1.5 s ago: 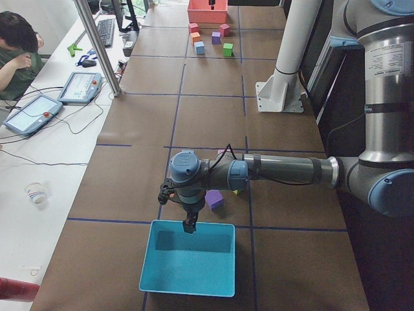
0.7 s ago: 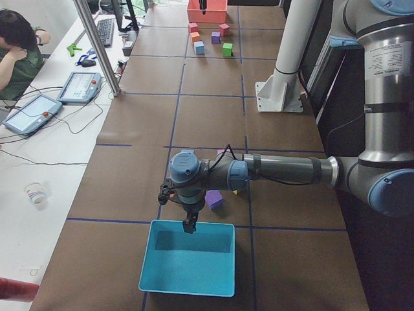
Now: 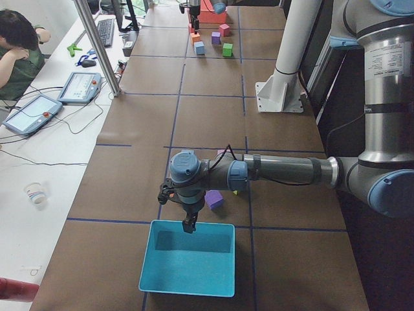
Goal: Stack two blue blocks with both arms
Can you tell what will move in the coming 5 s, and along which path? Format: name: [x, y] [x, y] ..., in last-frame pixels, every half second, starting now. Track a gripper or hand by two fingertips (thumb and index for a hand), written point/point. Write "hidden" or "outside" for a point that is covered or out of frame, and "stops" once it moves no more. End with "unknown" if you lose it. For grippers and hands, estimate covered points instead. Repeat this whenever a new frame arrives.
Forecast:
light blue block: [199, 48] [199, 48] [199, 48] [196, 56] [191, 66] [186, 76] [188, 82] [190, 88] [192, 93] stops
robot's left gripper: [194, 229]/[201, 207] [193, 229]/[201, 207] [193, 229]/[201, 207] [194, 229]/[201, 207] [194, 229]/[202, 207] [193, 229]/[201, 207] [193, 229]/[201, 207] [193, 229]/[201, 207] [193, 229]/[201, 207] [193, 228]/[201, 206] [187, 222]/[196, 201]
robot's right gripper: [196, 36]/[193, 30] [198, 46]/[195, 39] [201, 50]/[198, 43] [202, 53]/[200, 48] [197, 60]/[196, 55] [189, 81]/[191, 76] [193, 98]/[194, 92] [194, 99]/[195, 93] [194, 98]/[195, 90] [189, 86]/[191, 77] [183, 57]/[184, 49]

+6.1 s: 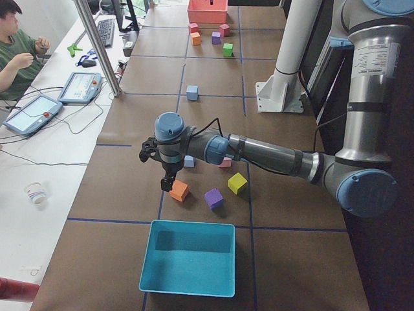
light blue block: [188, 159] [188, 159] [188, 159] [188, 159] [187, 154] [184, 140] [182, 123] [186, 106] [189, 95] [191, 84] [191, 84]
hand on the left: [30, 55]/[33, 57] [23, 42]/[26, 42] [17, 29]/[20, 27] [9, 20]/[10, 16] [3, 16]/[1, 11] outside outside [15, 11]/[18, 9] [26, 21]/[28, 19] [36, 31]/[38, 28] [35, 32]/[38, 29]
hand on the right: [39, 43]/[42, 40] [30, 32]/[31, 29] [22, 22]/[19, 17] [11, 13]/[8, 8] [9, 15]/[7, 12] [26, 33]/[25, 32] [40, 52]/[39, 56] [43, 60]/[41, 64] [46, 63]/[46, 67] [50, 65]/[50, 69] [50, 65]/[50, 69]
robot's left gripper: [170, 189]/[179, 170] [178, 175]/[186, 158] [182, 165]/[187, 150] [186, 165]/[190, 150] [189, 167]/[192, 153] [188, 158]/[189, 150] [184, 128]/[186, 120] [191, 95]/[192, 89] [191, 86]/[193, 80] [192, 88]/[194, 83] [193, 89]/[195, 82]

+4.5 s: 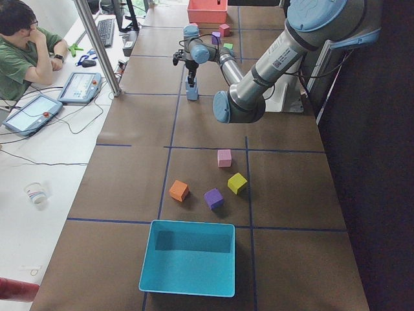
robot's left gripper: [192, 88]/[194, 82] [193, 89]/[195, 83] [190, 87]/[193, 77] [187, 88]/[190, 77] [174, 125]/[182, 112] [175, 180]/[183, 161] [188, 213]/[194, 191] [193, 228]/[197, 205] [197, 231]/[200, 207] stops

